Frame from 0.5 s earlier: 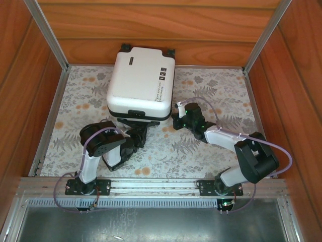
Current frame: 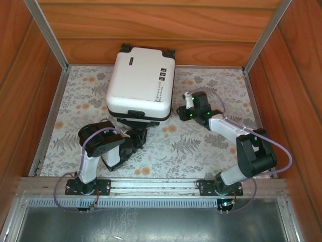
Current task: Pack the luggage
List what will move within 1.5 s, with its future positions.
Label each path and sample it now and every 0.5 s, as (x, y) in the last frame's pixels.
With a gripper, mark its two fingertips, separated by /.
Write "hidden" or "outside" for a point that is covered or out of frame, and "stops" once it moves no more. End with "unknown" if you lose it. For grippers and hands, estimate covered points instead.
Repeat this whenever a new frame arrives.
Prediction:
robot's left gripper: (146, 131)/(146, 127) (159, 141)/(166, 131) (173, 104)/(189, 117) (54, 93)/(75, 85)
robot's right gripper: (177, 111)/(184, 110) (199, 103)/(211, 103) (207, 104)/(225, 106) (205, 109)/(221, 110)

